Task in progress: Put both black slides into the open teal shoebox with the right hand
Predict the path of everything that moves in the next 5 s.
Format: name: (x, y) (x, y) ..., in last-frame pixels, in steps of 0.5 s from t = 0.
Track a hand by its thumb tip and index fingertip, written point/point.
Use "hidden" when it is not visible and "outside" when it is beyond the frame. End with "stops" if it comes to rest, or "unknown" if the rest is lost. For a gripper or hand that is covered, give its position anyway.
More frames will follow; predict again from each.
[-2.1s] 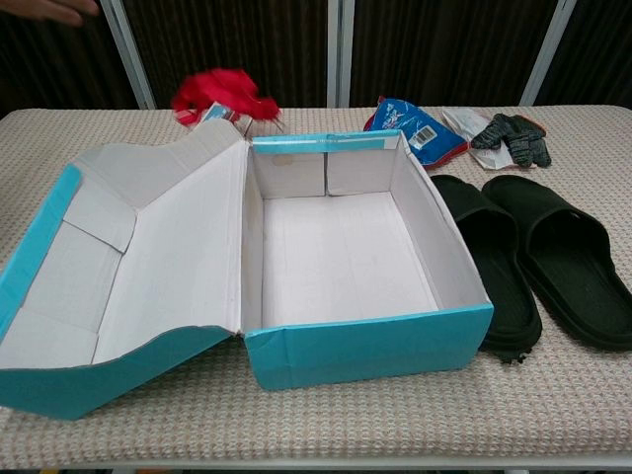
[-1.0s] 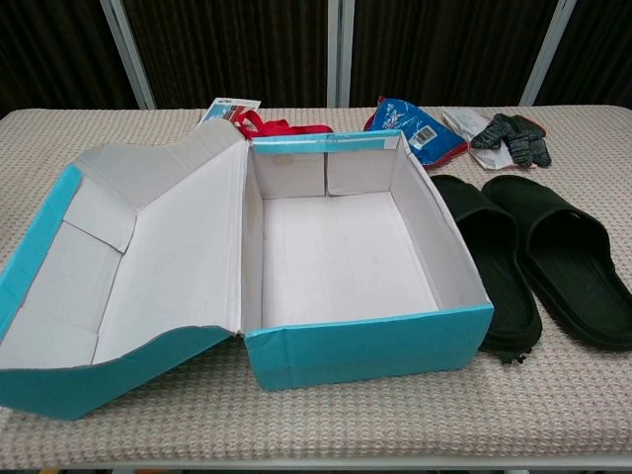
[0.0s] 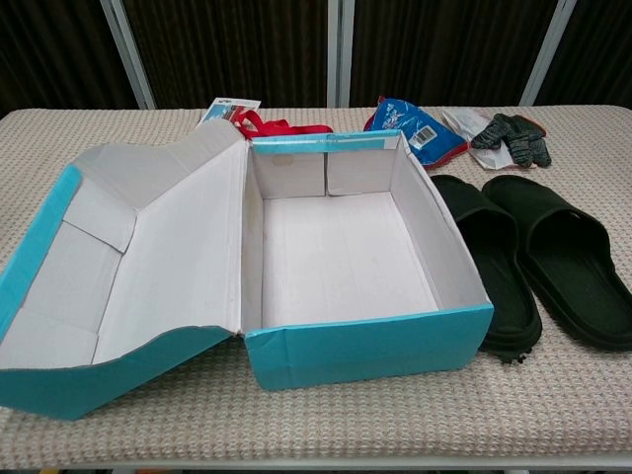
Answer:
black slide sandal: (484, 262) (484, 262) (484, 262) (484, 262) (484, 262) (484, 263) (487, 266) (503, 240) (532, 172) (480, 114) (355, 140)
right robot hand: outside outside (559, 188)/(486, 105) (515, 217)/(439, 151) (508, 222)/(432, 169) (505, 224)/(433, 175) (504, 224)/(439, 179) (525, 193)/(465, 147) (575, 121)/(505, 64) (523, 61)/(464, 0) (398, 101)/(351, 30)

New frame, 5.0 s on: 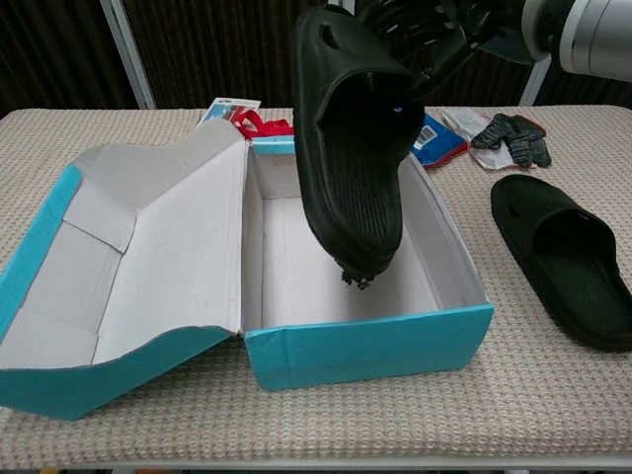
black slide sandal: (355, 140) (294, 161) (273, 185) (271, 210) (270, 221) (278, 229) (285, 237) (287, 245) stops
right robot hand: (398, 101)/(351, 30) (336, 126)/(308, 61) (309, 151)/(284, 85) (301, 176)/(275, 115) (306, 197)/(276, 136) (311, 213)/(285, 154) (316, 223)/(289, 163) (321, 226)/(289, 161) (326, 217)/(289, 131) (376, 176)/(325, 77) (502, 128)/(431, 26)

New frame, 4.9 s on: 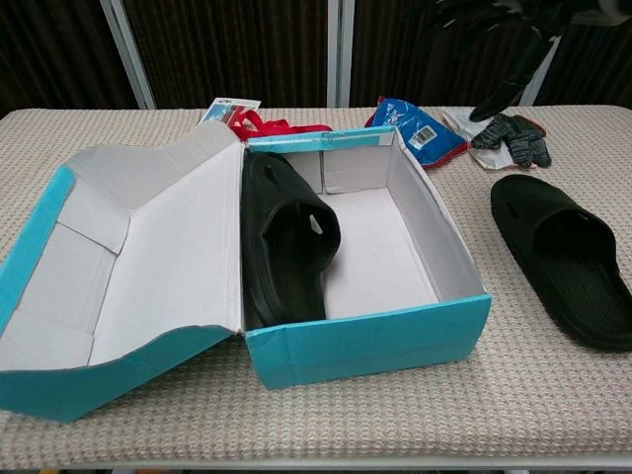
black slide sandal: (569, 261) (569, 261) (569, 261) (569, 261) (569, 261) (572, 264) (570, 244) (539, 157) (456, 107) (392, 151) (370, 189)
right robot hand: (472, 118)/(403, 14) (624, 165)/(543, 77) (608, 199)/(534, 125) (587, 222)/(520, 156) (586, 226)/(519, 169) (590, 222)/(526, 177) (587, 197)/(532, 153) (573, 111)/(522, 56) (496, 70)/(452, 4) (424, 111)/(385, 52) (396, 149)/(359, 94)

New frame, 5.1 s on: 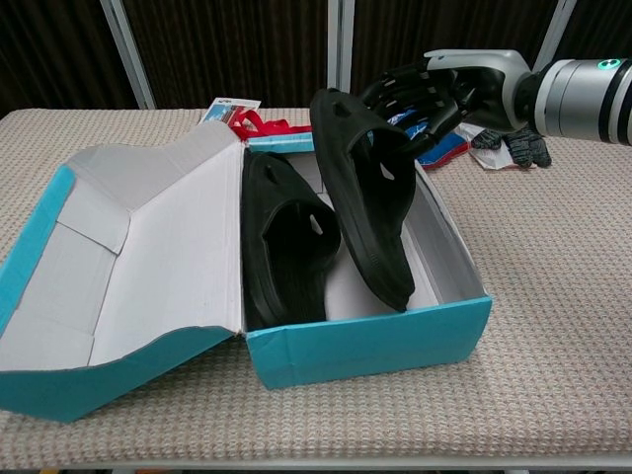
black slide sandal: (367, 196) (369, 209) (366, 216) (362, 215) (362, 222) (362, 222) (362, 223) (367, 228) stops
right robot hand: (392, 156)/(355, 101) (392, 177)/(355, 123) (392, 194)/(349, 132) (394, 189)/(342, 113) (388, 169)/(331, 74) (334, 142)/(276, 34) (327, 178)/(264, 77) (362, 205)/(302, 110) (384, 199)/(324, 98) (394, 174)/(328, 64) (455, 142)/(383, 14)

